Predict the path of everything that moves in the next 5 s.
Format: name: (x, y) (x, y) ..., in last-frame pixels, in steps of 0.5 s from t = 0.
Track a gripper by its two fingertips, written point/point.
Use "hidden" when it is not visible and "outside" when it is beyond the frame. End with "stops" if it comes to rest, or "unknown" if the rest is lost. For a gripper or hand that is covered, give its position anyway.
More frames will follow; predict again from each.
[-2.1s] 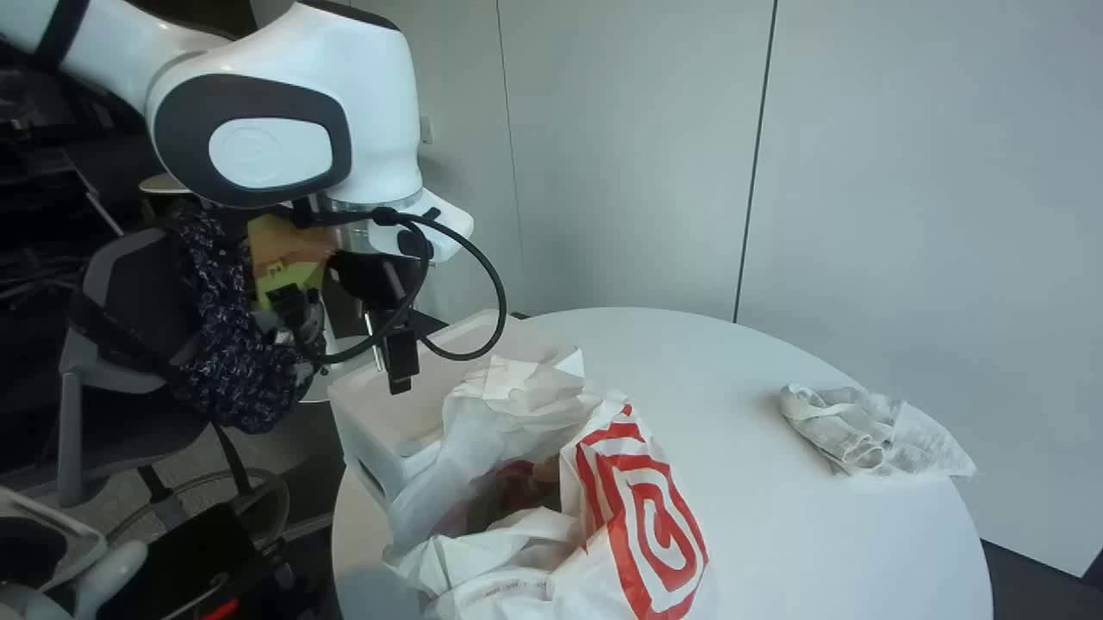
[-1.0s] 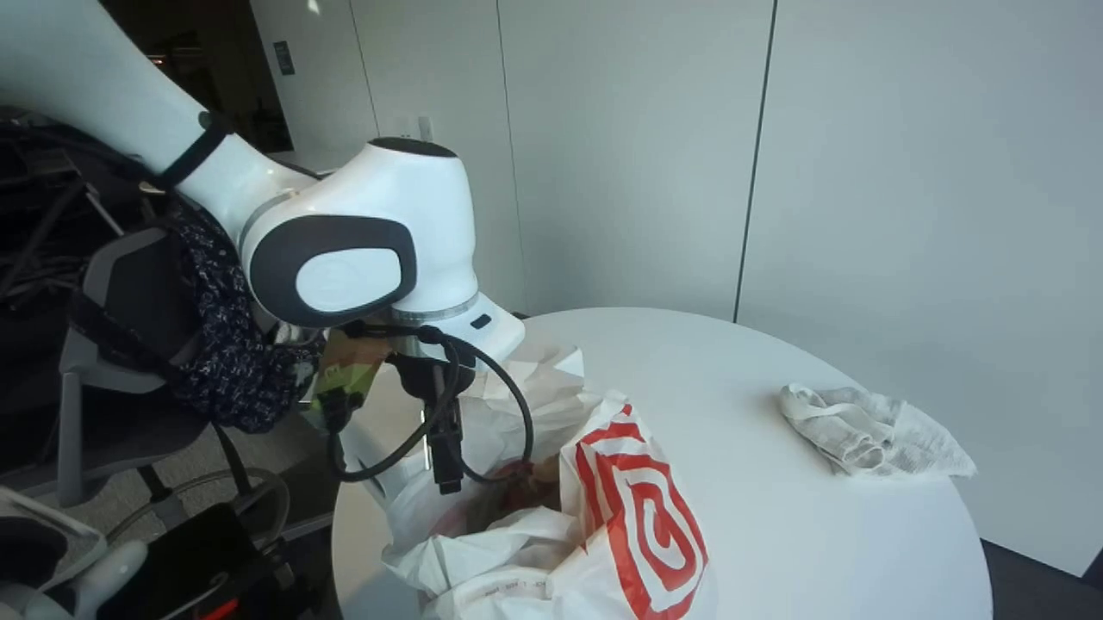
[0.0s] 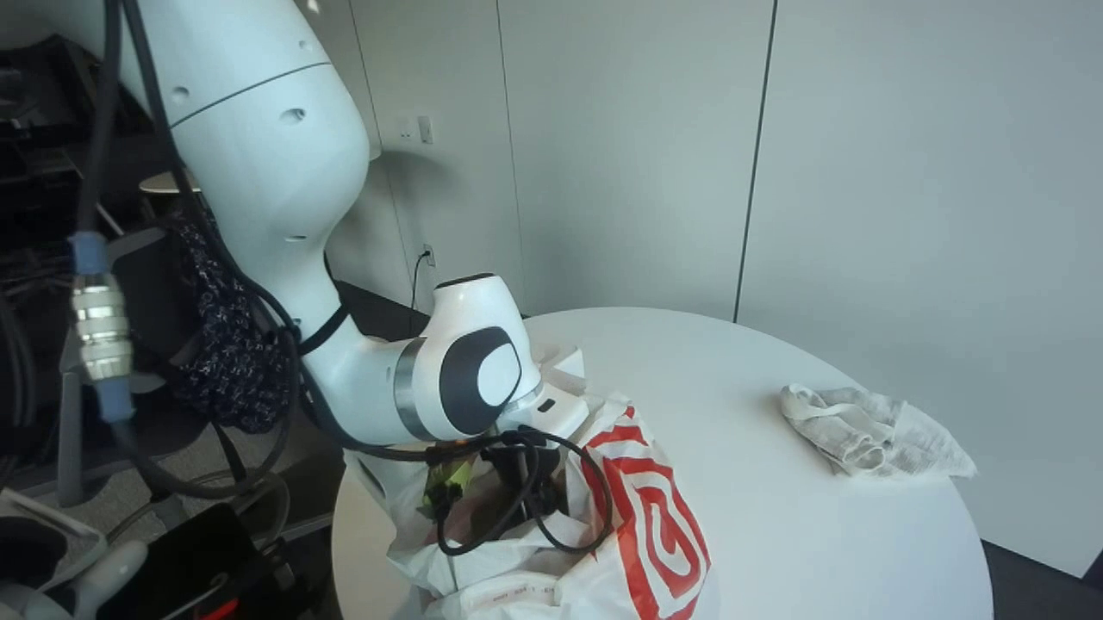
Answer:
brown plush animal: (524, 515) (521, 512) (487, 507) (457, 484) (424, 465) (396, 444) (448, 359) (505, 307) (524, 326) (523, 331) (521, 341)
white plastic bag with red target logo: (551, 513) (548, 512) (532, 508) stops
gripper: (564, 573)/(554, 527) (552, 555)/(551, 539) (486, 551)/(486, 544) (484, 530)/(485, 522) (409, 460)/(409, 452) (382, 447)/(380, 440) (449, 360)/(444, 355) (508, 303)/(502, 301) (521, 335)/(516, 334) (528, 330)/(509, 323) (546, 330)/(512, 304)

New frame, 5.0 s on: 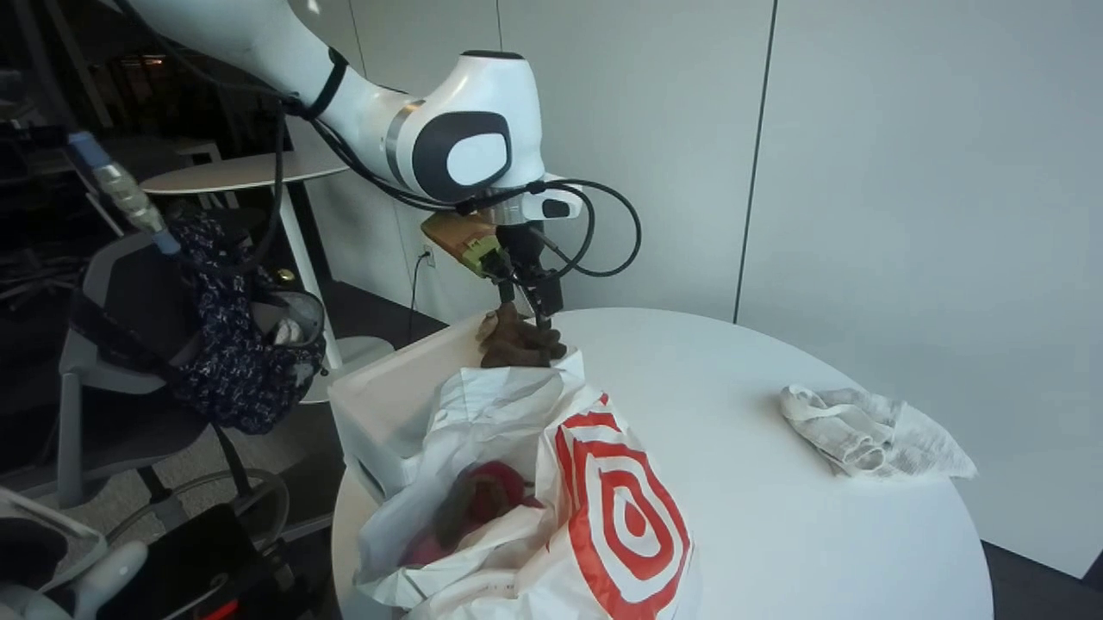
red plush radish with green leaves: (483, 498) (483, 498) (483, 498) (484, 499) (487, 504) (478, 516) (462, 518) (464, 474) (475, 410) (474, 354) (472, 298)
gripper: (546, 330)/(512, 304) (522, 419)/(502, 372) (444, 508)/(435, 450) (465, 536)/(450, 483) (506, 545)/(491, 507) (503, 530)/(499, 518) (447, 542)/(445, 531) (451, 496)/(450, 486) (449, 388)/(446, 378) (466, 321)/(459, 315) (459, 286)/(451, 282)

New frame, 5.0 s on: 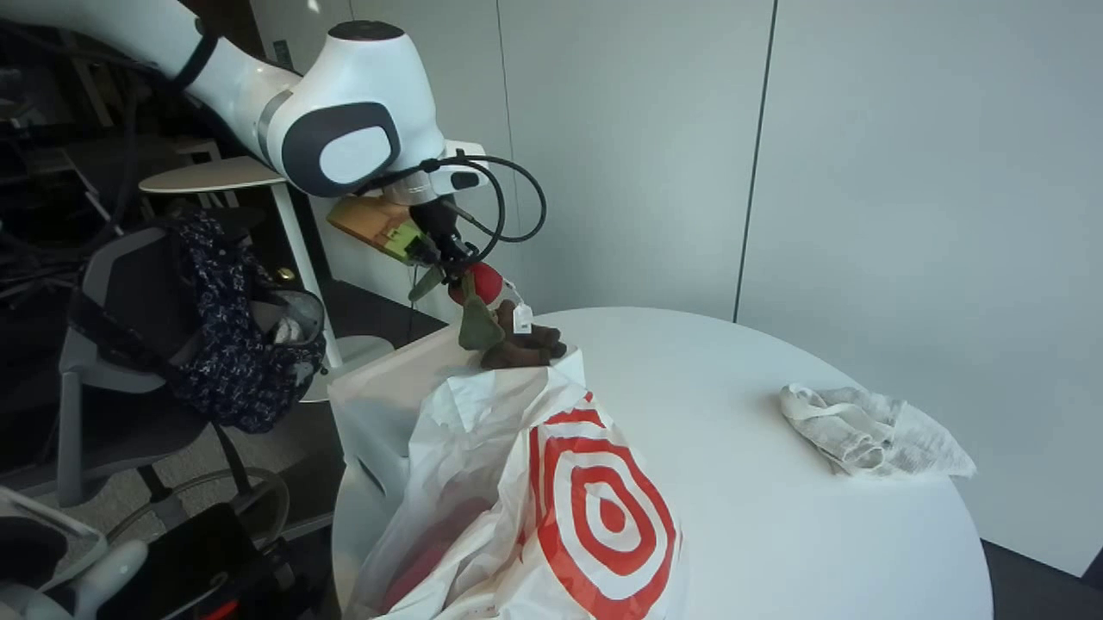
red plush radish with green leaves: (472, 298) (475, 315) (469, 334) (448, 351) (448, 351) hidden hidden (448, 351) hidden hidden hidden
pink cloth: (441, 551) (441, 551) (441, 551) (441, 551) (441, 551) (441, 551) (445, 555) (453, 566) (450, 566) (427, 543) (392, 499)
gripper: (459, 286)/(451, 282) (457, 309)/(449, 305) (475, 318)/(447, 302) (491, 346)/(457, 312) (458, 428)/(438, 376) (418, 508)/(410, 445) (466, 570)/(459, 506) (501, 614)/(495, 560) (491, 616)/(491, 599) (472, 547)/(474, 533) (385, 492)/(386, 479)

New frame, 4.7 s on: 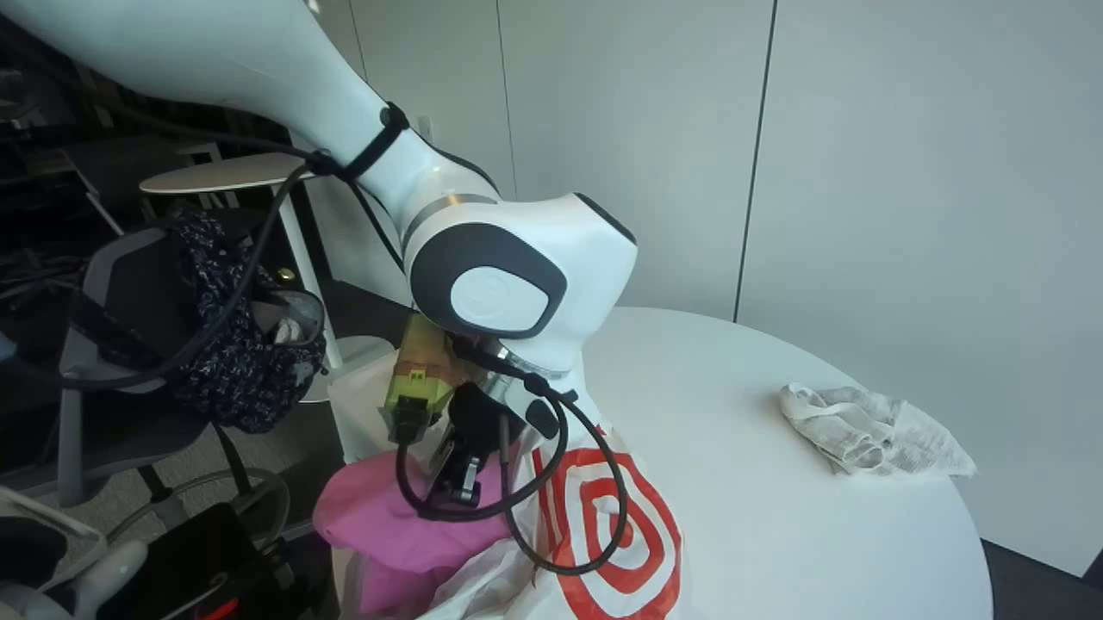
pink cloth: (412, 525) (380, 471) (415, 355) (429, 347) (444, 338) (456, 331) (452, 335) (448, 338) (448, 338) hidden (446, 338)
gripper: (430, 521)/(432, 507) (393, 457)/(391, 445) (423, 346)/(417, 339) (472, 300)/(465, 296) (465, 321)/(450, 312) (479, 328)/(448, 304) (486, 341)/(460, 302) (450, 427)/(440, 370) (416, 515)/(418, 448) (500, 566)/(491, 503) (555, 553)/(544, 498)

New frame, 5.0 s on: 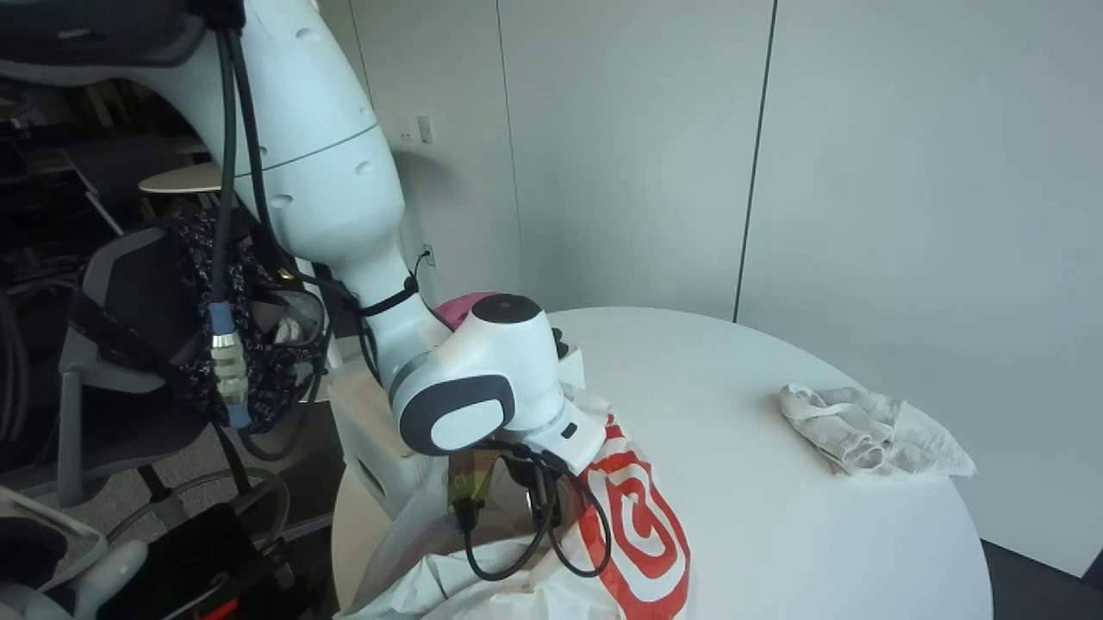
green apple: hidden hidden (513, 507) (468, 448) (446, 397) (425, 381) (416, 385) stops
gripper: (555, 553)/(544, 498) (572, 546)/(560, 503) (518, 534)/(507, 494) (480, 471)/(463, 436) (466, 399)/(440, 368) (446, 391)/(415, 363) (441, 396)/(404, 370) (460, 375)/(419, 350) (494, 382)/(456, 349) (482, 449)/(459, 394) (466, 449)/(450, 383)

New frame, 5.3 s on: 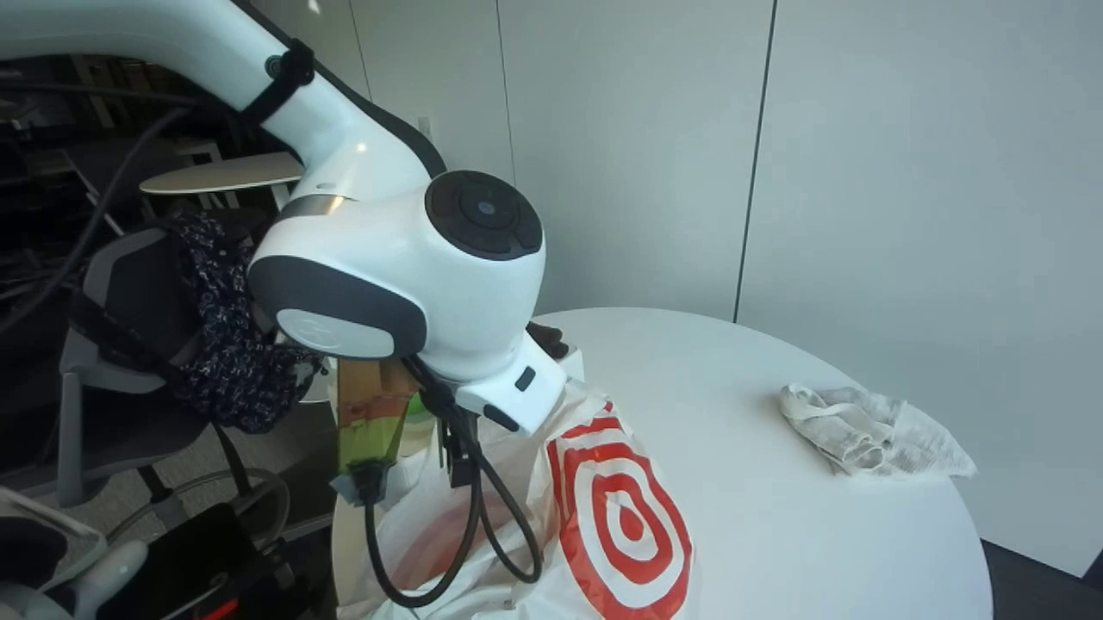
orange fruit: hidden (465, 572) (465, 572) (465, 572) (465, 569) (459, 529) (464, 406) (461, 304) (462, 299) (465, 321) (465, 319)
gripper: (457, 471)/(447, 400) (455, 524)/(446, 456) (465, 586)/(459, 520) (459, 605)/(453, 541) (473, 602)/(463, 554) (454, 563)/(443, 515) (481, 427)/(455, 394) (474, 298)/(440, 287) (477, 296)/(442, 293) (482, 326)/(447, 323) (489, 322)/(446, 319)

